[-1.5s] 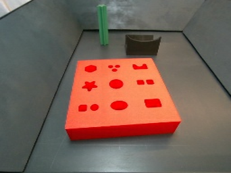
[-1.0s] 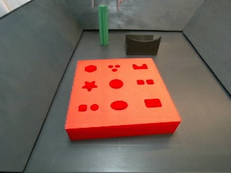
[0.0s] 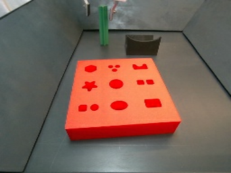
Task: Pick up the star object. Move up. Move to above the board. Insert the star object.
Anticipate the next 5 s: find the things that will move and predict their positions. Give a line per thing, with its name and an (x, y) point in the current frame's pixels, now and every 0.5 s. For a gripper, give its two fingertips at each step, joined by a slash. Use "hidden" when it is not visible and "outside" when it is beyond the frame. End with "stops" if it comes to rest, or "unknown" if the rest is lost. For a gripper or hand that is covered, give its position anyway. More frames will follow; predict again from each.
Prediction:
green star peg: (104, 25) (102, 25) (100, 25) (99, 23) (97, 15) (90, 1) (73, 0) (80, 0) (91, 0) (107, 0) (113, 0)
gripper: (111, 20)/(91, 17) (105, 17)/(96, 16) (105, 17)/(96, 15) (104, 16)/(96, 15) (104, 8)/(95, 6) outside outside outside outside outside outside

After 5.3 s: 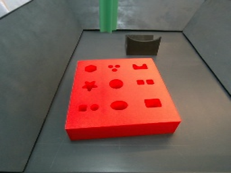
green star peg: (109, 0) (102, 14) (91, 31) (87, 39) (86, 45) (86, 49) (87, 50) (87, 52) (86, 53) (87, 54) (89, 56)
gripper: outside outside (104, 15)/(85, 12) (98, 29)/(81, 26) (97, 34)/(80, 31) (97, 39)/(80, 36) (97, 39)/(81, 36) (97, 42)/(81, 39) (96, 44)/(80, 40) (98, 47)/(82, 43) (100, 46)/(84, 42)

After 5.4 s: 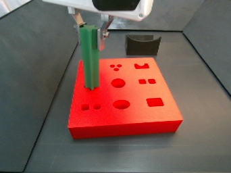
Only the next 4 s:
green star peg: (91, 57) (92, 67) (93, 69) (95, 70) (95, 70) (95, 70) (95, 70) (94, 70) (92, 70)
gripper: (102, 49)/(86, 45) (103, 58)/(89, 54) (105, 61)/(90, 56) (105, 62)/(91, 57) (105, 63)/(91, 58) (105, 62)/(92, 57) (105, 62)/(91, 57) (103, 64)/(90, 58) (102, 64)/(89, 58)

